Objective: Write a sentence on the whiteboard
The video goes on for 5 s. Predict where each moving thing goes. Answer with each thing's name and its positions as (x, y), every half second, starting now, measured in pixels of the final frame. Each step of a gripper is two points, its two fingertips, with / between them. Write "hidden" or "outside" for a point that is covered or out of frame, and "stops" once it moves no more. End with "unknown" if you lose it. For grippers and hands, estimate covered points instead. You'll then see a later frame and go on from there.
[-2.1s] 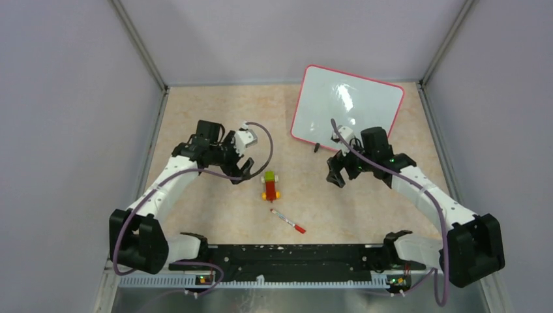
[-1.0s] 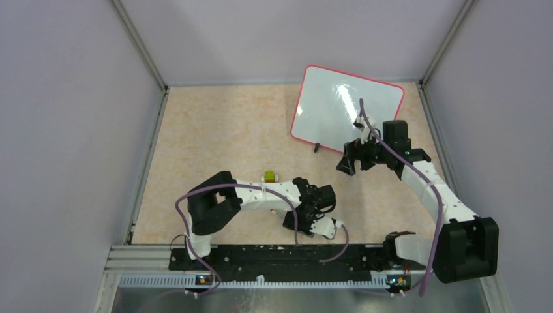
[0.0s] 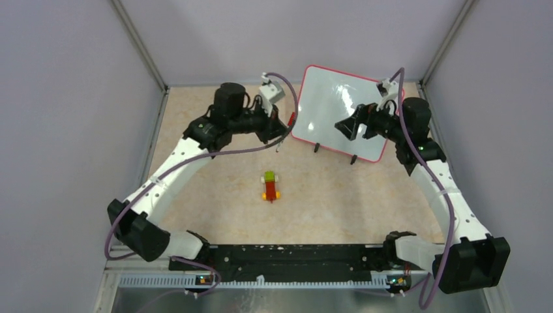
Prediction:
white marker pen: (284, 136) (269, 112) (269, 114) (273, 120) (294, 145) (295, 171) (295, 176) (296, 176) (290, 167) (289, 149) (288, 136)
red marker cap: (292, 118) (262, 90) (260, 93) (262, 102) (278, 131) (277, 160) (278, 166) (278, 168) (273, 163) (271, 147) (270, 137)
robot's left gripper: (289, 130)/(289, 130) (267, 103)/(267, 103) (267, 104)/(267, 104) (265, 111)/(267, 109) (258, 124)/(261, 137) (287, 158)/(283, 175) (286, 168)/(284, 176) (285, 166)/(284, 172) (280, 162)/(279, 165) (275, 144)/(275, 146) (276, 135)/(276, 137)
robot's right gripper: (336, 124)/(355, 118) (295, 124)/(304, 116) (268, 126)/(273, 121) (272, 130)/(272, 130) (297, 158)/(297, 158) (298, 182)/(298, 182) (299, 186)/(299, 186) (300, 188)/(300, 188) (299, 178)/(307, 163) (303, 137)/(318, 126) (291, 139)/(297, 130)

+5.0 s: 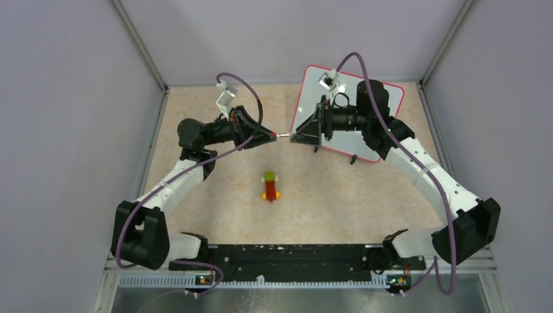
white marker pen: (288, 135) (289, 131) (290, 130) (296, 130) (333, 119) (334, 135) (335, 150) (336, 160) (346, 151) (373, 127) (378, 124)
red marker cap: (270, 136) (270, 132) (270, 131) (268, 132) (243, 121) hidden hidden hidden (212, 167) (212, 167) hidden
robot's left gripper: (276, 135)/(276, 137) (276, 132)/(276, 133) (276, 131)/(276, 133) (272, 133)/(272, 134) (247, 119)/(248, 119) (218, 159)/(220, 161) (210, 171)/(212, 172) (208, 171)/(214, 175) (234, 140)/(243, 146) (290, 131)/(303, 140) (307, 141)/(319, 149)
robot's right gripper: (291, 139)/(295, 131) (284, 136)/(286, 134) (283, 131)/(283, 130) (290, 128)/(290, 128) (329, 118)/(329, 117) (331, 150)/(331, 150) (331, 159)/(331, 159) (331, 159)/(331, 159) (336, 151)/(336, 151) (372, 124)/(373, 124) (374, 121)/(375, 121)

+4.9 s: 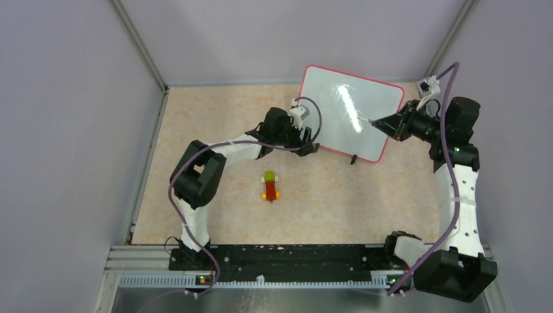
white marker pen: (378, 124) (378, 124) (379, 123) (398, 114) (409, 106) (406, 107) (404, 108) (404, 110) (404, 110) (404, 111) (409, 99)
red-framed whiteboard: (346, 112) (346, 113) (349, 119) (348, 123) (348, 125) (348, 125) (348, 125) (342, 125) (340, 139) (336, 148) (335, 149)
robot's left gripper: (302, 142)/(315, 150) (318, 142)/(329, 150) (335, 157)/(344, 165) (340, 166)/(348, 176) (360, 149)/(354, 167) (350, 170)/(340, 181) (344, 172)/(340, 176) (342, 176)/(339, 179) (336, 191)/(333, 192) (341, 198)/(327, 208) (352, 182)/(337, 205)
robot's right gripper: (374, 122)/(374, 121) (374, 121)/(375, 121) (374, 121)/(375, 121) (384, 117)/(385, 117) (405, 102)/(406, 103) (403, 105)/(403, 105) (401, 106)/(402, 106) (400, 107)/(401, 107) (400, 108)/(400, 108) (399, 109)/(400, 109) (406, 97)/(407, 97)

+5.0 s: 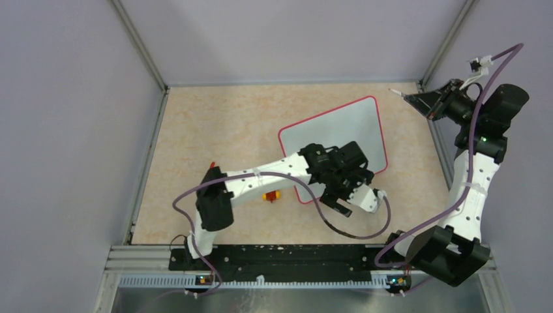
white marker pen: (410, 99) (393, 106) (367, 120) (356, 129) (349, 138) (344, 143) (330, 145) (319, 136) (315, 131) stops
robot's left gripper: (351, 180)/(337, 204) (260, 97)/(276, 114) (273, 123)/(277, 127) (290, 127)/(291, 128) (298, 123)/(298, 123) (301, 122)/(301, 122) (293, 126)/(294, 126) stops
robot's right gripper: (407, 96)/(407, 96) (382, 103)/(382, 102) (359, 119)/(360, 119) (356, 126)/(356, 125) (345, 137)/(346, 136) (340, 141)/(340, 140) (324, 143)/(324, 143) (313, 131)/(313, 130) stops

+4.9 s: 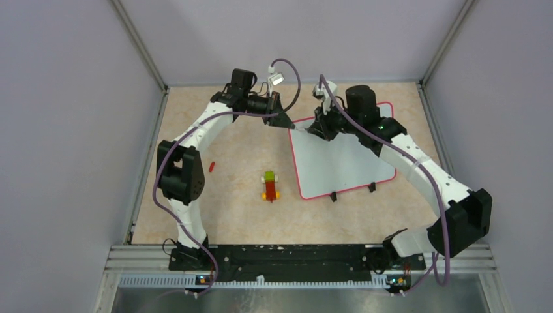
white marker pen: (314, 131) (314, 144) (314, 141) (317, 135) (317, 134) (312, 140) (312, 141) (320, 144) (321, 141) (323, 139) (327, 133)
robot's right gripper: (309, 129)/(309, 128) (308, 142)/(309, 142) (309, 142)/(309, 141) (312, 133)/(313, 133) (312, 132)/(313, 131) (306, 138)/(307, 137) (306, 139)/(306, 138) (317, 142)/(318, 141) (317, 139)/(317, 138) (317, 137)/(318, 137) (323, 129)/(324, 128)

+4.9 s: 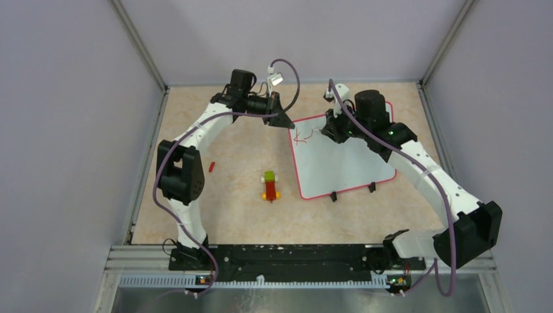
white marker pen: (328, 132) (321, 134) (321, 144) (326, 141) (331, 138) (335, 134) (332, 133) (332, 133) (335, 133) (337, 132) (340, 131)
robot's right gripper: (323, 130)/(324, 129) (315, 132)/(316, 132) (317, 141)/(317, 141) (323, 139)/(324, 138) (327, 136)/(327, 135) (331, 131)/(332, 131) (328, 129)/(328, 129) (325, 137)/(325, 136) (330, 140)/(331, 139) (333, 130)/(334, 130) (336, 129)/(336, 128)

